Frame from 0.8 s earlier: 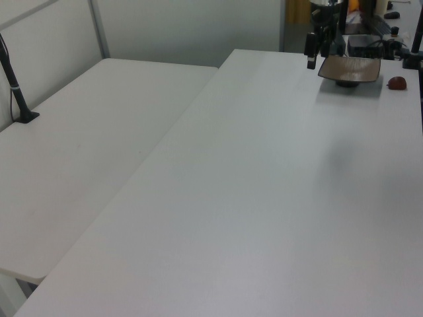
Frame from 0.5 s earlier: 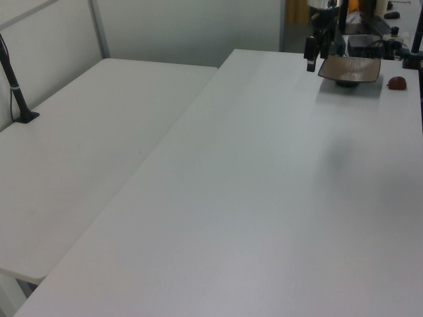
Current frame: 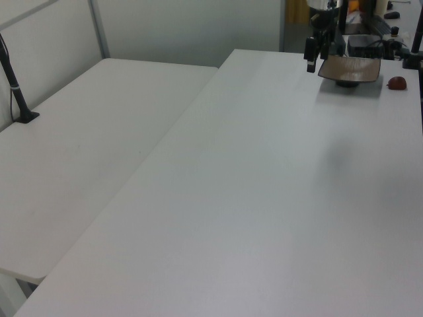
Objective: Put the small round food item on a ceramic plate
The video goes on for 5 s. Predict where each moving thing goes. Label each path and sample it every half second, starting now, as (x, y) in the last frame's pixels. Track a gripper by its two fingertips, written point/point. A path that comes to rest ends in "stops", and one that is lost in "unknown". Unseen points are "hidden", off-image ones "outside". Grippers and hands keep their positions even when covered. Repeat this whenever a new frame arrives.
gripper: (324, 60)/(312, 72) (325, 62)/(313, 74) (327, 63)/(317, 76) (341, 65)/(336, 81) (365, 59)/(361, 75) (378, 59)/(376, 75) (393, 58)/(393, 72) (402, 59)/(403, 73) (400, 65)/(402, 78) (402, 69)/(404, 83) (401, 73)/(403, 88)

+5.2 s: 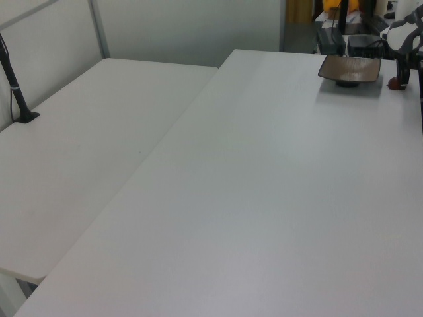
small round dark red food item: (397, 83) (397, 82) (390, 70) (376, 64) (351, 64) (349, 63) (346, 75) stops
gripper: (400, 75)/(403, 88) (401, 81)/(401, 85) (397, 71)/(397, 73) (379, 64)/(378, 66) (352, 65)/(351, 66) (353, 63)/(346, 70) (355, 60)/(345, 70) (351, 59)/(342, 70) (346, 49)/(337, 58) (347, 39)/(336, 48) (336, 36)/(326, 46)

